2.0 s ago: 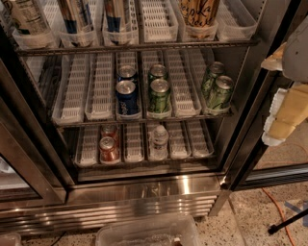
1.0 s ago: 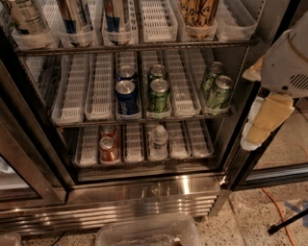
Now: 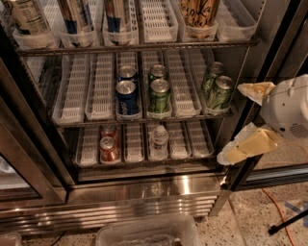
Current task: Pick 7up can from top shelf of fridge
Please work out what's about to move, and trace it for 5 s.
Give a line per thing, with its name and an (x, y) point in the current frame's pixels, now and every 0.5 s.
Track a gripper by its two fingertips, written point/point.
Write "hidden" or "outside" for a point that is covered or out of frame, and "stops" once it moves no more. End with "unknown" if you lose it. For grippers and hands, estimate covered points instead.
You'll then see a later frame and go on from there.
robot gripper with yellow fingers: (219, 160)/(239, 87) (222, 156)/(244, 81) (217, 152)/(243, 80) (207, 140)/(241, 75) (192, 118)/(236, 61) (177, 97)/(232, 46) (172, 89)/(231, 41) (157, 96)/(219, 45) (138, 110)/(202, 55) (123, 116)/(187, 59) (106, 109)/(171, 55)

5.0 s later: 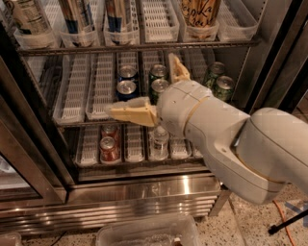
robot gripper with yellow fingers: (106, 109)/(171, 55) (100, 103)/(168, 52) (97, 101)/(166, 51) (88, 93)/(162, 46) (67, 84)/(148, 36) (54, 86)/(135, 39) (41, 88)/(123, 42) (31, 94)/(113, 43) (25, 94)/(107, 39) (23, 86)/(108, 31) (17, 82)/(98, 25)

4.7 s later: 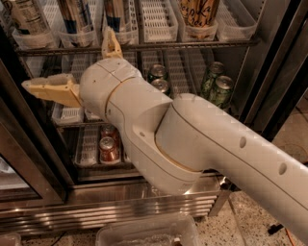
robot gripper with yellow fingers: (23, 84)/(108, 28) (14, 80)/(93, 24) (6, 77)/(79, 21) (0, 73)/(66, 20) (0, 69)/(59, 27) (0, 65)/(62, 31) (0, 60)/(65, 34) (0, 59)/(66, 33) (0, 56)/(69, 27) (0, 54)/(73, 21) (0, 53)/(78, 16)

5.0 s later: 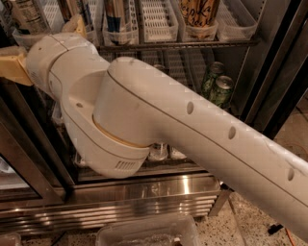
robot gripper with yellow fingers: (0, 53)/(78, 16) (0, 55)/(76, 20) (0, 52)/(84, 21) (0, 50)/(80, 21) (3, 46)/(74, 22) (7, 43)/(67, 23) (12, 39)/(60, 25) (8, 40)/(63, 23) (11, 38)/(63, 22) (15, 35)/(62, 21) (12, 31)/(60, 15)

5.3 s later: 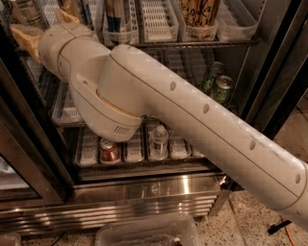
silver and green 7up can: (26, 14) (26, 14) (27, 15) (27, 14) (27, 12) (26, 12) (26, 12) (23, 8) hidden hidden hidden
robot gripper with yellow fingers: (11, 26)/(58, 11) (7, 23)/(53, 9) (2, 23)/(48, 8) (1, 19)/(45, 5) (1, 15)/(42, 2) (0, 13)/(39, 0) (0, 13)/(39, 0) (0, 7)/(32, 0) (0, 1)/(21, 0) (0, 0)/(12, 0) (0, 0)/(5, 0)

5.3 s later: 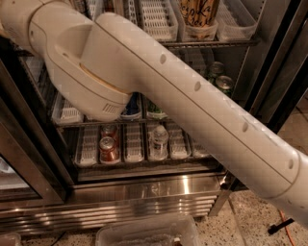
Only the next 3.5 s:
silver and green 7up can: hidden (9, 18) (23, 39) (49, 57) (62, 67) (68, 75) (71, 100) (73, 123)
robot gripper with yellow fingers: (0, 0)/(0, 0) (0, 24)/(15, 6) (0, 54)/(30, 22) (25, 65)/(56, 38) (37, 73)/(70, 47) (44, 79)/(77, 54) (45, 107)/(81, 76) (43, 132)/(83, 97)

